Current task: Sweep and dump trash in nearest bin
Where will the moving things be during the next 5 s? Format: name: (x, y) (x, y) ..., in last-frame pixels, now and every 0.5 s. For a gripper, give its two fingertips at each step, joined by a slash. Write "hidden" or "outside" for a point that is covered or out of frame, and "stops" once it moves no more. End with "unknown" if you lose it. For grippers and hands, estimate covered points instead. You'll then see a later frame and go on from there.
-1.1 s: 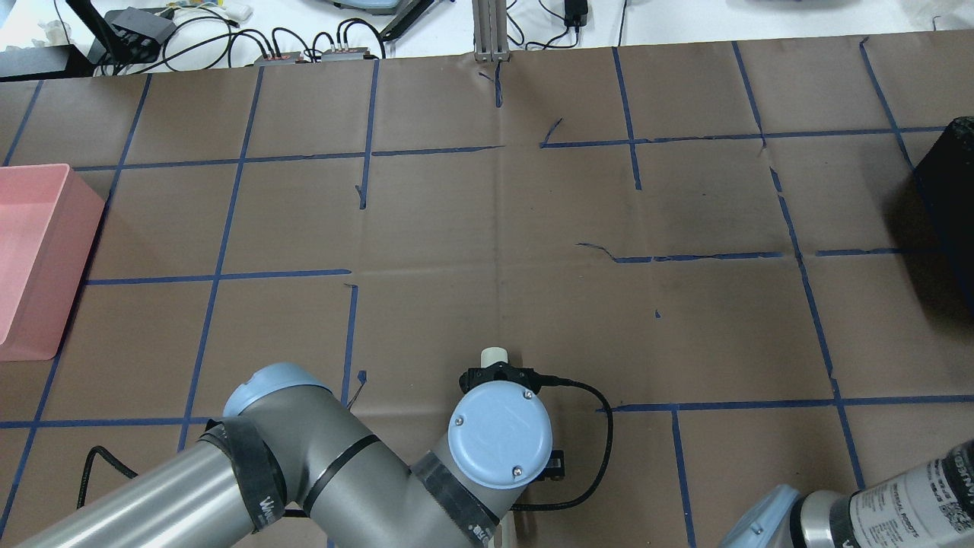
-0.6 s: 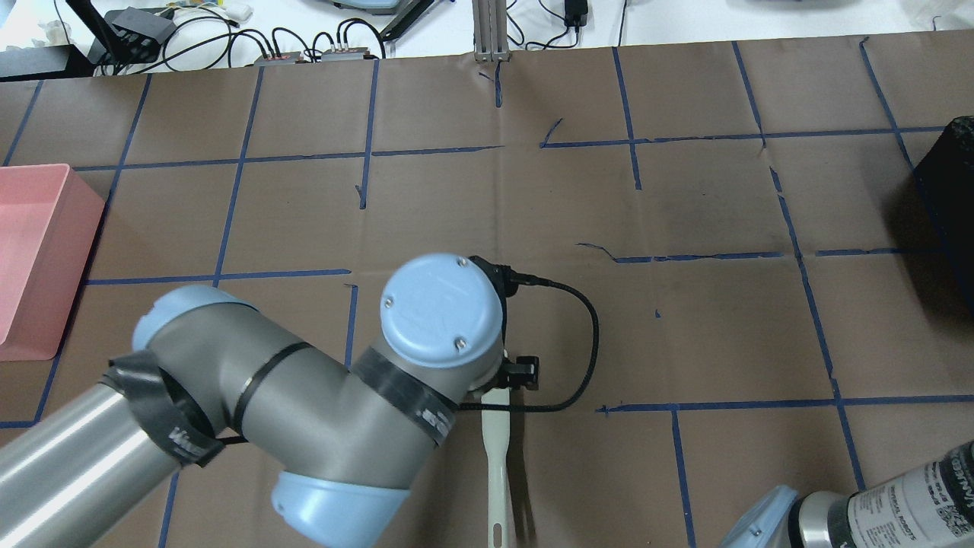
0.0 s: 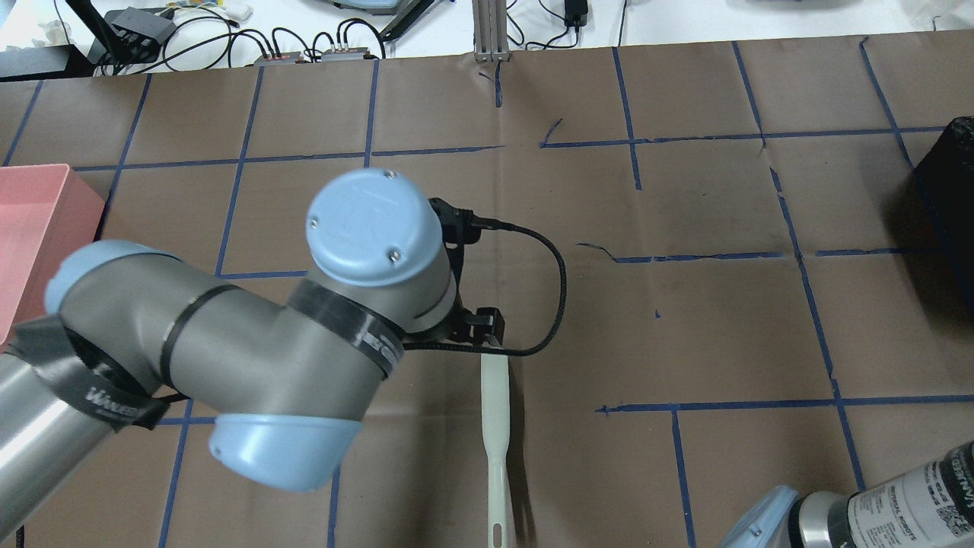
pale green dustpan: hidden hidden hidden hidden hidden (855, 102) (708, 123) (579, 150) (503, 165) (479, 188) (475, 210)
robot's left gripper: (359, 280)/(432, 293) (279, 233)/(357, 243) (239, 215)/(317, 225) (239, 214)/(316, 223) (243, 221)/(319, 230) stops
robot's right gripper: outside outside outside outside outside (956, 147)/outside (757, 179)/(780, 168) (612, 196)/(635, 190) (504, 207)/(526, 204) (470, 240)/(490, 238) (472, 258)/(492, 257)

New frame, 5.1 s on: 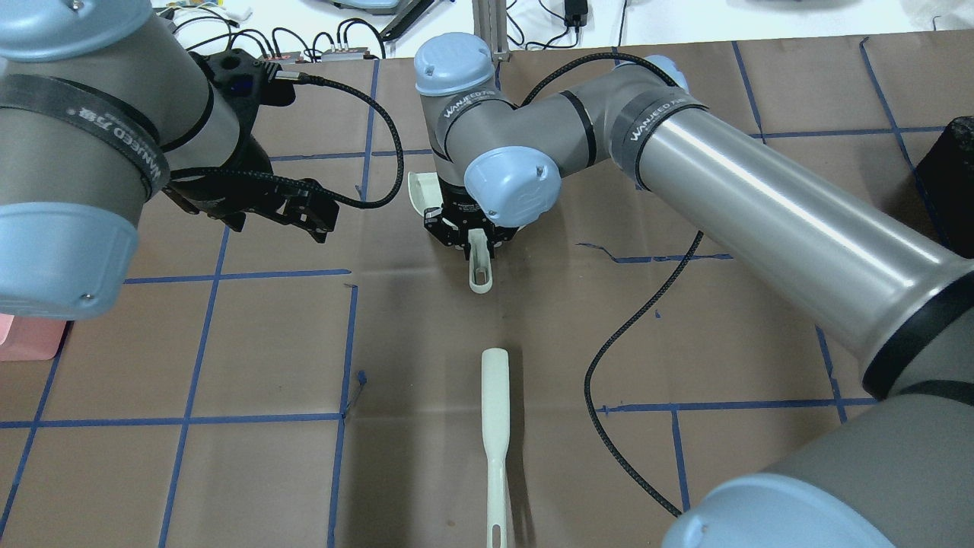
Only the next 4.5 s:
pale green dustpan: (475, 213) (478, 204) (481, 204) (483, 198) stops
robot's right gripper: (473, 259)/(493, 257) (476, 246)/(495, 244) (477, 248)/(496, 247) (476, 244)/(495, 242) (480, 239)/(499, 237) (461, 227)/(516, 224) (465, 209)/(522, 207) (513, 186)/(576, 182) (610, 164)/(680, 157) (675, 179)/(752, 173)

